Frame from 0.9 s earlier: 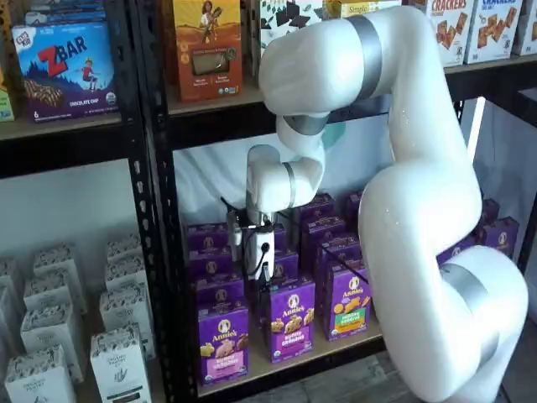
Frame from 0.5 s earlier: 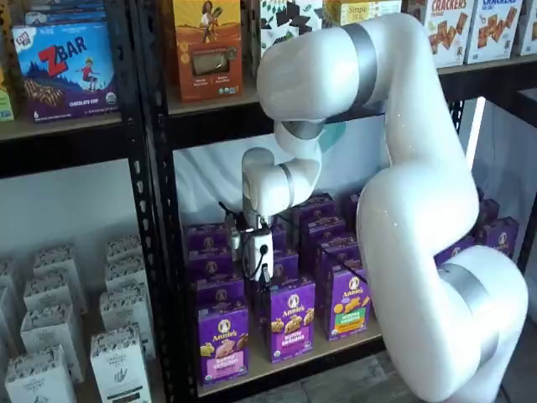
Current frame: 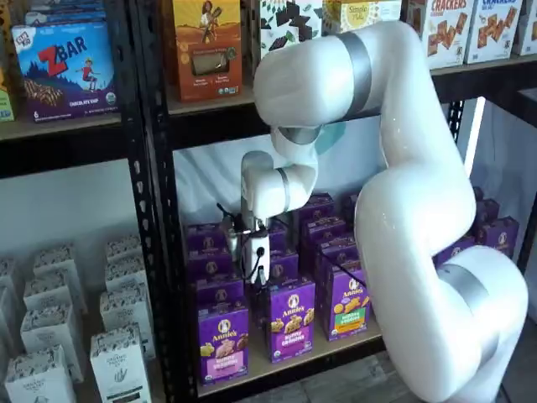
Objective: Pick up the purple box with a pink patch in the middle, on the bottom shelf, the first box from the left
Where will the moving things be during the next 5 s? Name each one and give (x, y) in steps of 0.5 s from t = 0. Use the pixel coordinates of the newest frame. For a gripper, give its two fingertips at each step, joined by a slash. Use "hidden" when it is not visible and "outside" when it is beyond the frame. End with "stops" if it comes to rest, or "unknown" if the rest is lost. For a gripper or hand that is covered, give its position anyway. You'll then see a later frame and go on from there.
gripper: (261, 305)/(254, 285) (255, 311)/(249, 291) (250, 316)/(244, 295) (246, 320)/(240, 299) (242, 324)/(237, 303) (240, 330)/(235, 309) (241, 336)/(236, 314) (241, 338)/(236, 317) (241, 339)/(236, 321) (241, 339)/(237, 325) (241, 338)/(237, 327)

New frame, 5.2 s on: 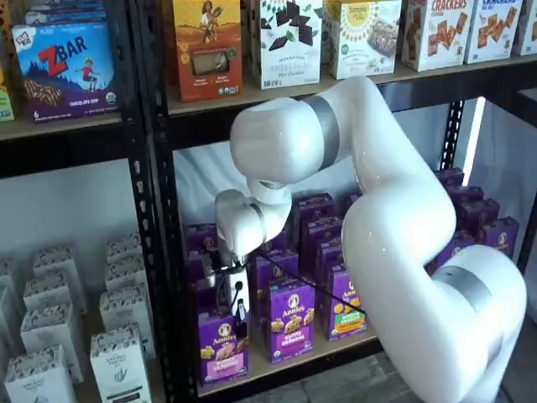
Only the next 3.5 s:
purple box with pink patch: (223, 347) (223, 347) (226, 348) (237, 352) (249, 350) (260, 347) (271, 343) (280, 339)
gripper: (241, 338)/(237, 327) (241, 337)/(237, 327) (243, 336)/(239, 327) (251, 335)/(247, 326) (259, 331)/(255, 322) (268, 326)/(264, 317) (279, 321)/(274, 313) (288, 317)/(283, 309)

